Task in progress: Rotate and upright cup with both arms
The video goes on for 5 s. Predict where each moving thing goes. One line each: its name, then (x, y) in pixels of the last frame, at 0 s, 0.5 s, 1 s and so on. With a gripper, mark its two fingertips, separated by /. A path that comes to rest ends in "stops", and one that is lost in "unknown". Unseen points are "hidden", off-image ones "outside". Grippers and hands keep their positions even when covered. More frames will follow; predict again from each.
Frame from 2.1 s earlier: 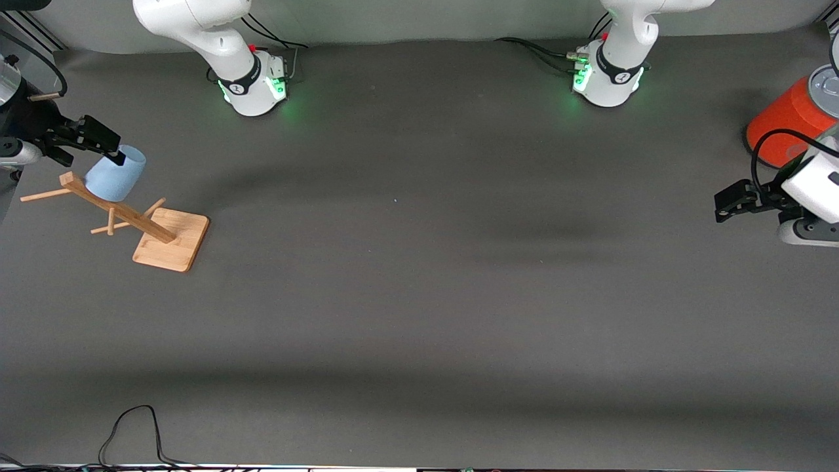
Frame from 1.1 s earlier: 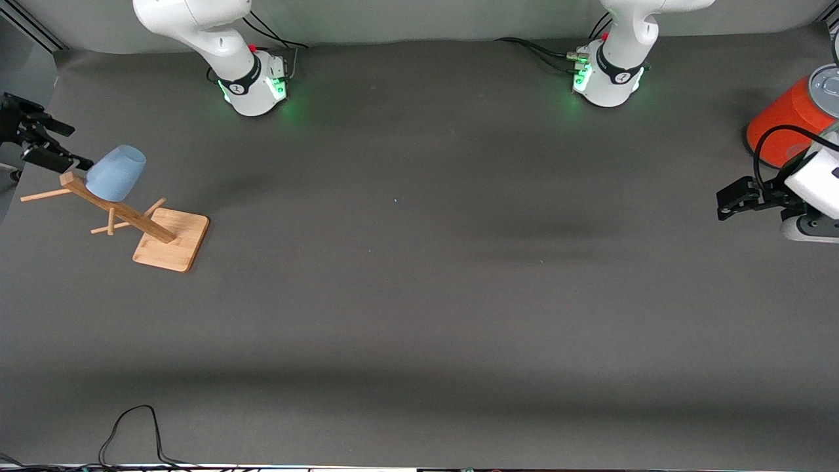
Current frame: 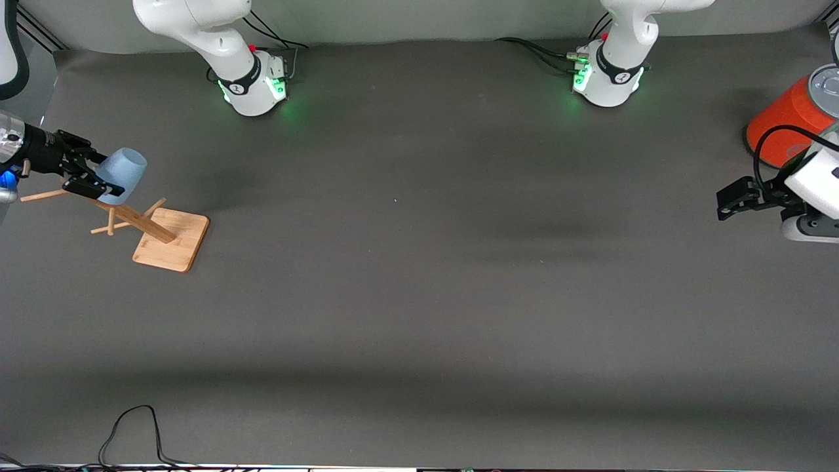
light blue cup: (118, 176) (117, 170) (123, 159) (228, 169) (349, 192) (404, 210) (424, 222) (429, 227) (429, 227) (429, 227) hidden
robot's left gripper: (722, 215)/(781, 218) (722, 215)/(781, 218) (723, 215)/(781, 218) (723, 215)/(781, 218) (723, 215)/(781, 218) (723, 215)/(782, 218) (723, 215)/(782, 218) (722, 215)/(781, 218) (645, 202)/(699, 209) (493, 213)/(539, 212) (422, 251)/(459, 240)
robot's right gripper: (114, 165)/(122, 191) (114, 161)/(122, 186) (123, 148)/(129, 176) (217, 152)/(226, 183) (345, 181)/(357, 210) (403, 198)/(410, 224) (423, 206)/(429, 234) (409, 204)/(425, 233) (308, 226)/(338, 254) (171, 230)/(209, 249) (80, 197)/(121, 209)

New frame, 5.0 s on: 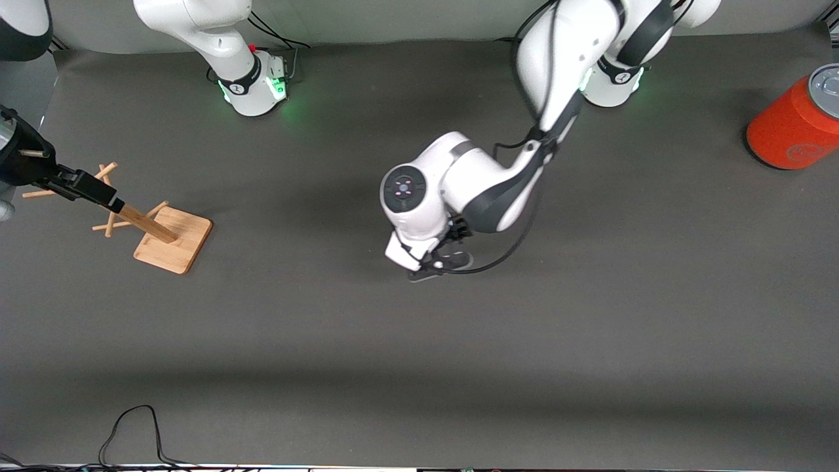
light blue cup: hidden (429, 227) (430, 227) (434, 227) (443, 227) (445, 246) (443, 269) (446, 268) (448, 253) (447, 243) (448, 238)
robot's left gripper: (422, 251)/(459, 240) (404, 252)/(437, 241) (409, 235)/(440, 235) (424, 235)/(440, 240) (438, 239)/(441, 241) (449, 256)/(451, 257) (457, 276)/(461, 277) (460, 282)/(463, 282) (458, 263)/(461, 264) (455, 254)/(458, 255) (441, 246)/(466, 255)
robot's right gripper: (80, 197)/(121, 209) (92, 197)/(134, 205) (92, 197)/(134, 204) (91, 197)/(133, 204) (88, 197)/(130, 205) (85, 198)/(127, 206) (86, 206)/(128, 214) (84, 205)/(126, 212) (82, 203)/(124, 210) (71, 182)/(115, 187) (96, 204)/(141, 206)

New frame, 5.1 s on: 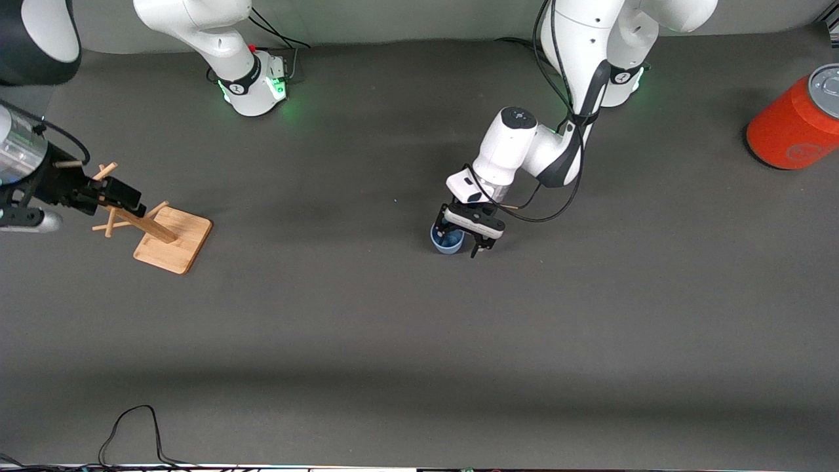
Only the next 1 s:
robot's left gripper: (440, 244)/(469, 255) (442, 237)/(480, 247) (505, 249)/(550, 256)

